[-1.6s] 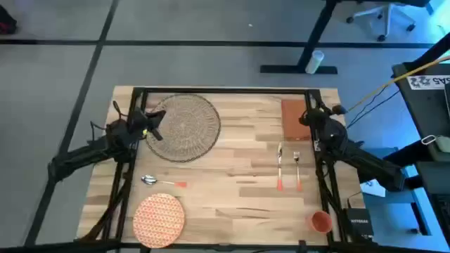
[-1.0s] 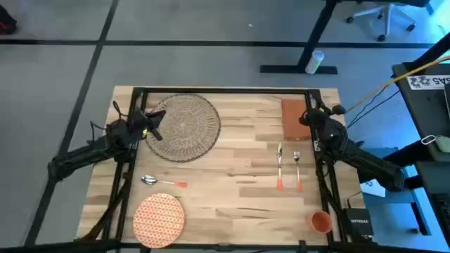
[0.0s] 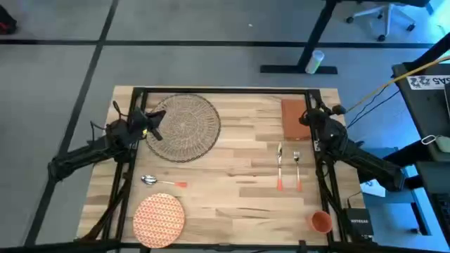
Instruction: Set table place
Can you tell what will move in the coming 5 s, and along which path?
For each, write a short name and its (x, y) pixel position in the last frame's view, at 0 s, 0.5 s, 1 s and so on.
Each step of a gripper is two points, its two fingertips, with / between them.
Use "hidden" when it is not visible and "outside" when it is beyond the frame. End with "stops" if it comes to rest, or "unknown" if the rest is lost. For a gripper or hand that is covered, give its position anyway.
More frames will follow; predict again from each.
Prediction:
left gripper: (166, 111)/(165, 112) (166, 111)/(165, 112) (166, 111)/(165, 112) (166, 111)/(165, 112) (166, 111)/(165, 112) (166, 110)/(165, 112) (168, 113)/(168, 115) (177, 119)/(176, 121) (188, 125)/(187, 127) (192, 130)/(191, 132) (191, 132)/(190, 134)

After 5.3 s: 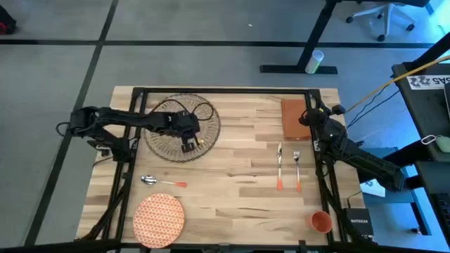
round woven placemat: (183, 127) (183, 127) (186, 127) (196, 131) (205, 137) (207, 141) (209, 144) (210, 144) (212, 144) (215, 144) (224, 145)
left gripper: (191, 132)/(190, 134) (191, 131)/(190, 134) (194, 131)/(193, 134) (203, 135)/(202, 137) (212, 140)/(211, 143) (214, 143)/(213, 145) (216, 146)/(215, 148) (211, 146)/(210, 148) (206, 146)/(205, 148) (207, 145)/(207, 148) (215, 146)/(214, 148)
right gripper: (310, 95)/(312, 94) (310, 95)/(312, 94) (309, 96)/(311, 95) (297, 104)/(299, 102) (284, 115)/(286, 114) (282, 118)/(283, 116) (280, 121)/(281, 119) (282, 123)/(282, 121) (283, 126)/(283, 123) stops

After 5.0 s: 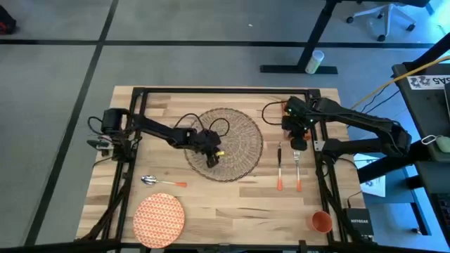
round woven placemat: (224, 145) (220, 155) (211, 162) (211, 162) (211, 162) (211, 162) (211, 162) (212, 160) stops
spoon with orange handle: (162, 182) (162, 182) (160, 186) hidden hidden hidden hidden hidden (208, 150) (210, 150) (218, 153)
left gripper: (215, 146)/(214, 148) (212, 156)/(212, 158) (182, 173)/(179, 179) (175, 179)/(170, 187) (168, 186)/(162, 195) (167, 184)/(160, 195) (164, 188)/(162, 191) (183, 172)/(180, 175) (203, 157)/(199, 158) (212, 151)/(208, 152) (220, 153)/(217, 155)

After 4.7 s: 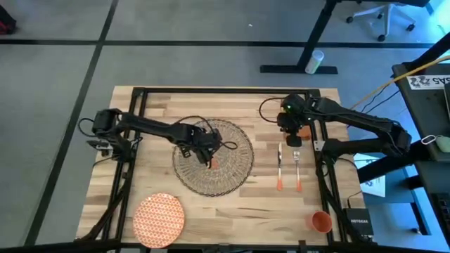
spoon with orange handle: (211, 150) (223, 155) (233, 158) (236, 155) (237, 154) (237, 154) (238, 155) (238, 156) (237, 157) stops
left gripper: (213, 151)/(210, 153) (225, 155)/(222, 156) (235, 158)/(232, 158) (238, 155)/(235, 156) (239, 155)/(236, 155) (239, 155)/(236, 156) (240, 157)/(236, 158) (240, 158)/(236, 159) (239, 159)/(235, 160) (237, 159)/(233, 160) (236, 157)/(231, 158)

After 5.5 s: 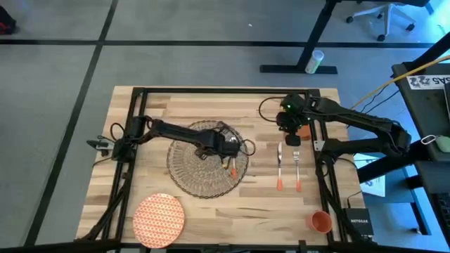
round woven placemat: (207, 160) (207, 160) (214, 159) (226, 159) (231, 161) stops
spoon with orange handle: (233, 156) (233, 156) (240, 155) (252, 156) (258, 157) stops
left gripper: (228, 146)/(216, 157) (207, 150)/(201, 164) (210, 150)/(205, 164) (220, 150)/(217, 164) (224, 151)/(223, 165) (226, 150)/(225, 163) (228, 150)/(226, 159) (229, 154)/(227, 159) (227, 152)/(226, 155) (221, 143)/(220, 145) (220, 139)/(219, 141)
right gripper: (280, 124)/(280, 122) (280, 124)/(280, 122) (280, 124)/(280, 122) (280, 124)/(280, 122) (279, 125)/(279, 123) (276, 127)/(276, 125) (273, 135)/(273, 132) (275, 146)/(275, 144) (278, 156)/(278, 153) (283, 164)/(281, 161) (281, 167)/(280, 158)

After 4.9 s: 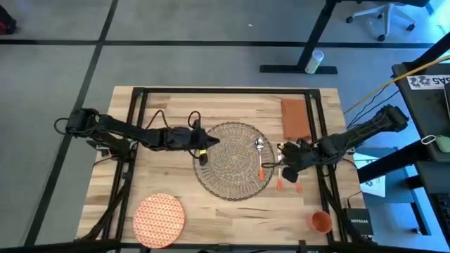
round woven placemat: (233, 161) (233, 161) (233, 161) (233, 161) (232, 161) (227, 162) (223, 163) stops
spoon with orange handle: (260, 157) (260, 157) (260, 157) (260, 157) (259, 158) (255, 158) (251, 159) stops
right gripper: (282, 166)/(281, 157) (277, 171)/(280, 160) (276, 171)/(283, 162) (275, 170)/(283, 163) (275, 170)/(282, 164) (275, 170)/(281, 165) (274, 171)/(279, 167) (276, 171)/(279, 169) (276, 172)/(280, 170) (274, 174)/(277, 172) (274, 175)/(277, 173)

